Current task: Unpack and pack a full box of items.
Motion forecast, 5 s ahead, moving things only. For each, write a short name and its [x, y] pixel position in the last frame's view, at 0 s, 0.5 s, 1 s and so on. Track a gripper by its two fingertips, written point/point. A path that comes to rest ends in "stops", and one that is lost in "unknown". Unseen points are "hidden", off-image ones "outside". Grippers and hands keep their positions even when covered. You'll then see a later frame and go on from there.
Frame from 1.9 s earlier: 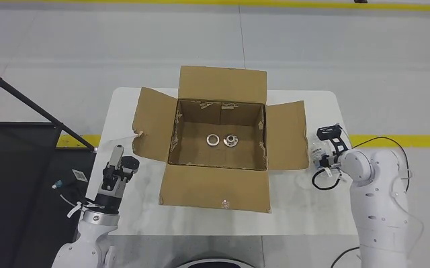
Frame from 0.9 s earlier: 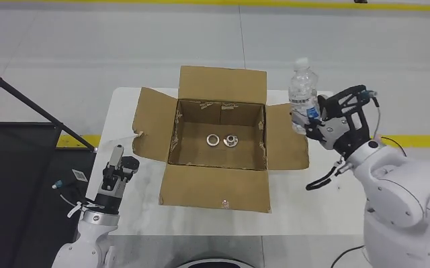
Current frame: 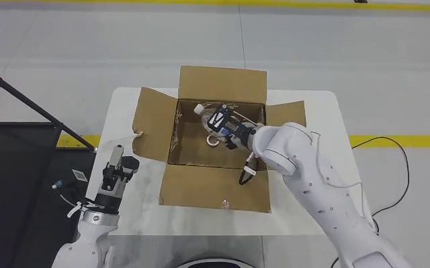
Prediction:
clear plastic water bottle: [214, 123] [215, 141] [214, 150] stops
robot's left gripper: [130, 159]/[117, 147] [130, 159]/[117, 147] [130, 159]/[117, 147] [130, 159]/[117, 147] [124, 153]/[115, 141] [135, 148]/[130, 136] [152, 146]/[153, 135] [168, 144]/[173, 131] [176, 145]/[186, 131] [177, 145]/[190, 127] [178, 145]/[191, 126]
robot's right gripper: [218, 138]/[230, 122] [219, 154]/[227, 137] [219, 161]/[225, 144] [216, 165]/[227, 135] [211, 157]/[231, 120] [223, 149]/[253, 110] [283, 140]/[305, 112] [290, 137]/[313, 114] [313, 127]/[322, 123] [307, 126]/[314, 131] [295, 140]/[292, 134]

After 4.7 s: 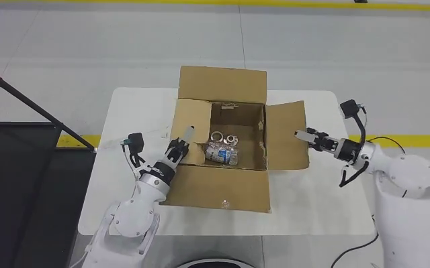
brown cardboard box: [219, 139] [219, 139] [219, 139] [219, 139] [219, 138] [219, 133] [220, 125] [220, 125] [220, 125] [220, 125] [219, 134]
robot's left gripper: [178, 145]/[192, 127] [177, 144]/[189, 125] [154, 142]/[153, 124] [153, 181]/[154, 166] [168, 196]/[165, 183] [175, 189]/[164, 176] [175, 161]/[157, 143] [177, 138]/[161, 114] [182, 137]/[171, 112] [185, 138]/[176, 112] [187, 138]/[181, 114]
robot's right gripper: [295, 133]/[303, 135] [284, 145]/[279, 134] [241, 150]/[247, 138] [233, 155]/[242, 140] [230, 152]/[241, 136] [258, 134]/[264, 116] [260, 130]/[267, 114] [261, 81]/[273, 87] [257, 73]/[273, 85] [262, 69]/[264, 84] [280, 75]/[264, 86]

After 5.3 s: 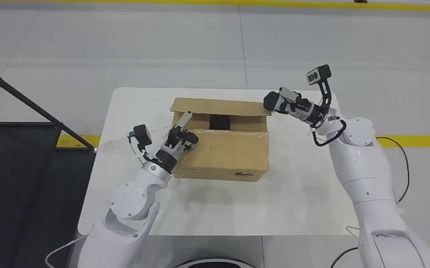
strip of clear packing tape: [134, 137] [134, 137] [134, 137] [134, 137] [134, 137] [134, 137] [127, 128] [114, 106] [136, 102] [173, 111] [198, 123]
robot's left gripper: [191, 136]/[188, 112] [193, 132]/[194, 108] [183, 128]/[179, 104] [140, 132]/[122, 107] [142, 146]/[130, 121] [147, 152]/[137, 125] [150, 133]/[136, 106] [136, 117]/[120, 90] [149, 108]/[135, 82] [167, 111]/[159, 86] [179, 111]/[178, 85]
robot's right gripper: [281, 89]/[264, 99] [271, 108]/[257, 121] [260, 115]/[252, 130] [260, 114]/[253, 130] [260, 114]/[253, 130] [260, 114]/[253, 130] [260, 114]/[253, 130] [260, 114]/[253, 130] [261, 115]/[254, 131] [270, 115]/[258, 129] [273, 120]/[259, 132]

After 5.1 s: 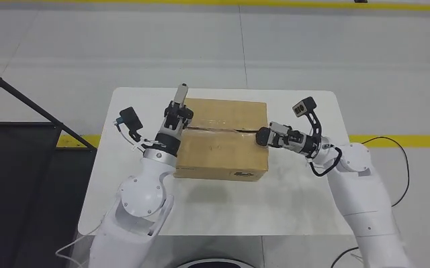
strip of clear packing tape: [203, 125] [211, 133] [212, 133] [212, 133] [212, 132] [211, 132] [209, 123] [210, 113] [213, 114] [215, 121] [217, 127]
robot's left gripper: [183, 111]/[183, 85] [177, 107]/[172, 81] [136, 125]/[116, 102] [133, 137]/[109, 116] [133, 139]/[109, 118] [131, 139]/[107, 118] [135, 138]/[111, 116] [142, 138]/[119, 116] [146, 134]/[124, 111] [167, 121]/[153, 90] [183, 120]/[176, 90]
robot's right gripper: [271, 124]/[256, 135] [258, 132]/[253, 131] [234, 134]/[252, 120] [213, 136]/[242, 114] [209, 131]/[225, 120] [216, 128]/[217, 127] [220, 104]/[220, 103] [230, 83]/[231, 82] [240, 94]/[240, 93] [246, 110]/[246, 110] [247, 114]/[247, 114]

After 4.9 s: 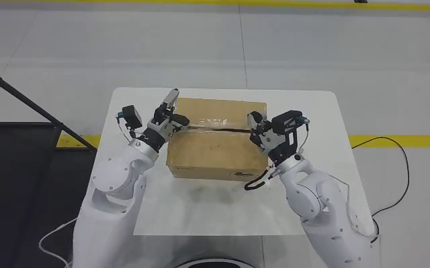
strip of clear packing tape: [217, 127] [218, 129] [218, 131] [220, 133] [221, 134] [221, 135] [221, 135] [222, 135] [224, 134] stops
robot's left gripper: [182, 120]/[174, 89] [190, 122]/[186, 92] [199, 125]/[201, 96] [204, 127]/[208, 98] [209, 129]/[214, 101] [214, 131]/[221, 104] [218, 133]/[226, 106] [219, 132]/[227, 105] [225, 132]/[234, 105] [230, 132]/[241, 105] [229, 133]/[239, 107]
robot's right gripper: [247, 114]/[247, 114] [246, 117]/[247, 116] [247, 119]/[247, 119] [246, 121]/[255, 117] [261, 124]/[272, 120] [273, 129]/[284, 128] [270, 142]/[277, 141] [268, 137]/[268, 137] [271, 128]/[271, 128] [274, 127]/[275, 127] [278, 124]/[287, 125]

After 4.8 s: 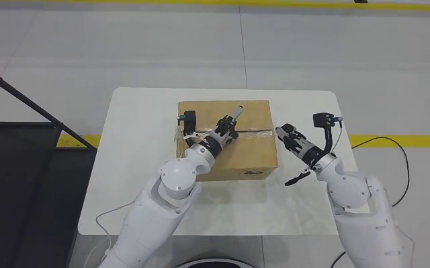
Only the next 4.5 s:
robot's left gripper: [229, 132]/[240, 106] [229, 133]/[239, 107] [229, 135]/[239, 108] [228, 135]/[237, 109] [227, 136]/[237, 110] [225, 136]/[233, 110] [224, 136]/[231, 109] [202, 122]/[196, 94] [167, 130]/[152, 104] [162, 132]/[145, 106]
robot's right gripper: [274, 128]/[280, 128] [289, 120]/[297, 120] [256, 127]/[256, 127] [255, 127]/[255, 127] [268, 124]/[268, 124] [273, 124]/[273, 124] [271, 128]/[271, 128] [270, 118]/[270, 118] [253, 124]/[253, 124] [237, 123]/[237, 123]

